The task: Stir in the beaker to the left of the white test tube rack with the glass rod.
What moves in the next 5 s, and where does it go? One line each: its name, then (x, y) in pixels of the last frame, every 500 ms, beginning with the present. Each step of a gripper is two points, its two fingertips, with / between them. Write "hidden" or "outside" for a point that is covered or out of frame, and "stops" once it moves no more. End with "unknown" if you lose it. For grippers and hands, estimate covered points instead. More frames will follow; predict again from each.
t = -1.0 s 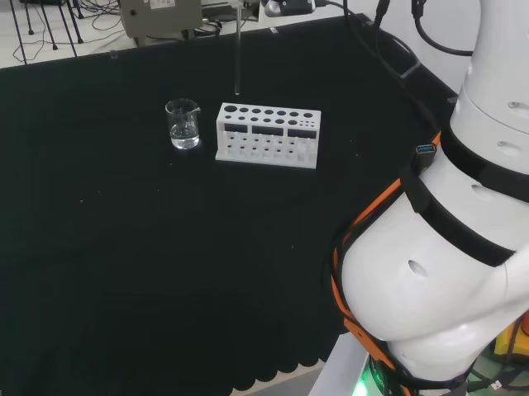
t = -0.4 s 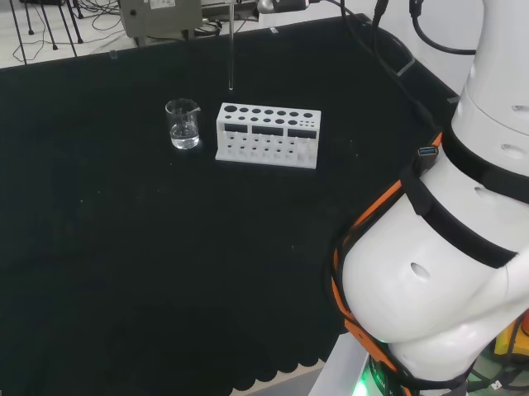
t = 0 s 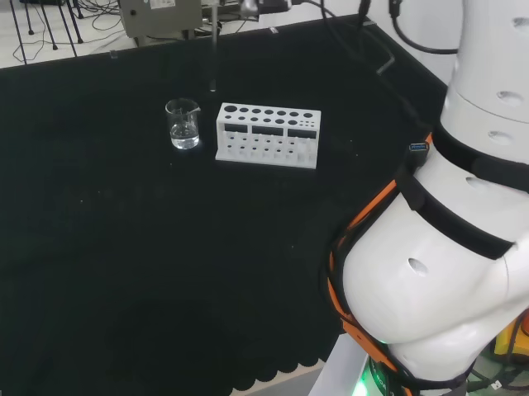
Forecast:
glass rod: (214, 40) (189, 48) (182, 55) (180, 61) (182, 71) (191, 80) (191, 81) (182, 84) (177, 86) (179, 84) (181, 83)
robot gripper with white fingertips: (211, 0)/(219, 0) (185, 8)/(194, 8) (179, 15)/(187, 15) (176, 22)/(185, 22) (178, 32)/(186, 32) (186, 42)/(195, 42) (186, 42)/(195, 43) (177, 45)/(186, 46) (172, 47)/(180, 48) (174, 46)/(182, 46) (176, 44)/(185, 45)

